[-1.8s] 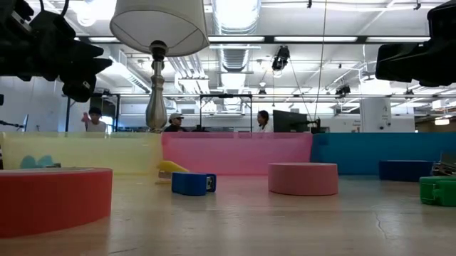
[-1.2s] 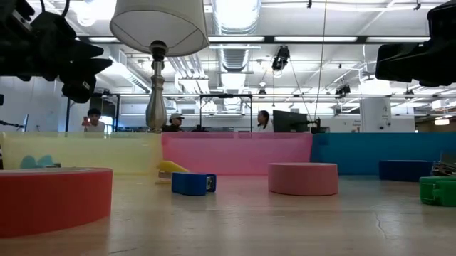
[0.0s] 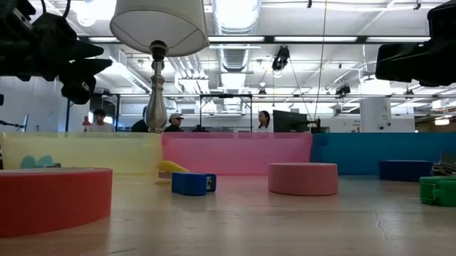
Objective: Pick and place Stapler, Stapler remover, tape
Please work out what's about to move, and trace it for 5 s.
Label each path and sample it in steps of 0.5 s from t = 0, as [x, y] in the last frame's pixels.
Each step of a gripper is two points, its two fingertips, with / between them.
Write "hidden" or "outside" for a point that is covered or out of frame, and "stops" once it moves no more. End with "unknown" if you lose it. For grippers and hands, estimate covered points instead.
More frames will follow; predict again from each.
robot's left gripper: [108, 73]/[101, 63] [108, 73]/[101, 63] [109, 73]/[102, 63] [111, 72]/[104, 62] [109, 33]/[100, 22] [112, 10]/outside [135, 8]/outside [147, 14]/[136, 1] [160, 34]/[146, 20] [175, 113]/[161, 107] [187, 154]/[181, 156]
robot's right gripper: [387, 68]/[380, 68] [387, 68]/[380, 68] [387, 68]/[380, 67] [387, 68]/[380, 67] [386, 69]/[380, 68] [385, 8]/[379, 10] outside outside [327, 2]/[318, 11] [321, 4]/[312, 13] [321, 5]/[312, 13]

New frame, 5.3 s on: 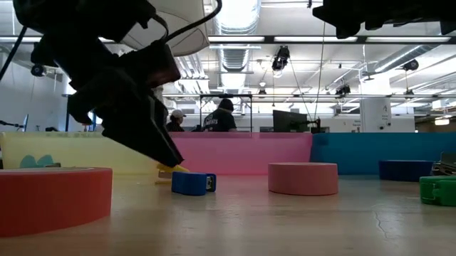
small yellow stapler: [173, 173] [173, 173] [175, 172] [156, 109] [128, 89] [102, 115] hidden hidden hidden hidden hidden
robot's left gripper: [180, 163]/[175, 166] [173, 170]/[168, 172] [172, 166]/[169, 168] [173, 76]/[169, 74] [116, 81]/[115, 81] [96, 128]/[95, 130] [94, 151]/[95, 153] [98, 150]/[98, 154] [145, 99]/[144, 98] [171, 68]/[161, 62] [196, 138]/[181, 135]

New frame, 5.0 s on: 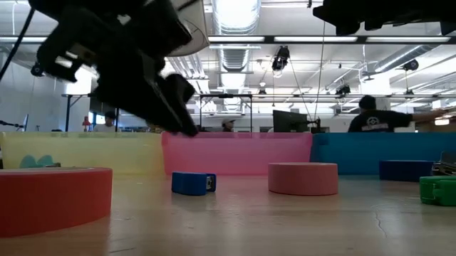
small blue stapler: [193, 183] [194, 177] [188, 177] [190, 170] [179, 162] [157, 158] [135, 154] [133, 161] [134, 164] stops
robot's left gripper: [196, 138]/[181, 135] [204, 177]/[187, 179] [201, 179]/[183, 181] [198, 179]/[191, 180] [183, 119]/[179, 119] [141, 95]/[140, 97] [140, 146]/[140, 148] [134, 156]/[135, 160] [161, 116]/[163, 118] [166, 98]/[166, 97] [167, 105]/[167, 104]
robot's right gripper: [321, 7]/[313, 13] [321, 7]/[313, 12] [321, 7]/[313, 12] [321, 7]/[313, 12] [321, 7]/[313, 13] [321, 7]/[313, 13] [321, 7]/[313, 13] [321, 7]/[313, 13] [312, 2]/[304, 13] [351, 50]/[336, 66] [453, 125]/[413, 137]

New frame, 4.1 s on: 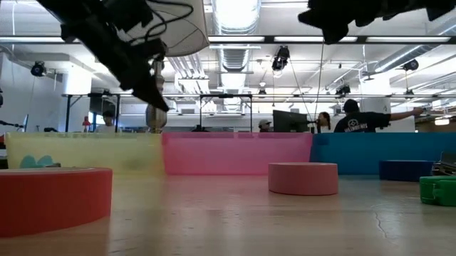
small green stapler: [442, 191] [442, 191] [442, 191] [442, 191] [434, 189] [372, 181] [390, 182] [383, 182] [375, 181] stops
robot's left gripper: [166, 106]/[167, 107] [166, 100]/[167, 98] [166, 106]/[167, 104] [166, 106]/[167, 104] [163, 109]/[164, 106] [161, 110]/[163, 107] [161, 110]/[163, 107] [159, 107]/[159, 101] [153, 97]/[150, 90] stops
robot's right gripper: [307, 9]/[298, 21] [373, 59]/[353, 76] outside/[420, 148] [451, 173]/[416, 171] [419, 179]/[387, 176] [364, 176]/[343, 172] [383, 187]/[382, 187] [355, 160]/[354, 160] [358, 155]/[358, 155] [362, 154]/[362, 154] [358, 154]/[357, 154]

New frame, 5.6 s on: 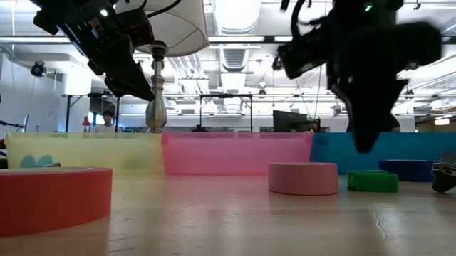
small green stapler: [373, 181] [373, 181] [372, 182] [371, 182] [357, 173] [323, 150] [289, 127] [257, 115] [237, 109] [231, 105] [230, 105]
robot's left gripper: [153, 98]/[149, 90] [153, 98]/[149, 90] [153, 98]/[149, 90] [153, 98]/[149, 90] [153, 98]/[149, 90] [156, 97]/[153, 91] [174, 83]/[171, 76] [208, 95]/[200, 88] [234, 105]/[230, 97] [233, 107]/[230, 101] [232, 106]/[231, 104]
robot's right gripper: [366, 149]/[365, 148] [391, 164]/[382, 157] [390, 185]/[380, 177] [385, 196]/[377, 190] [382, 193]/[377, 189] [375, 183]/[370, 180] [310, 132]/[308, 132] [252, 119]/[253, 119] [241, 116]/[242, 116] [235, 112]/[236, 113] [235, 112]/[237, 113]

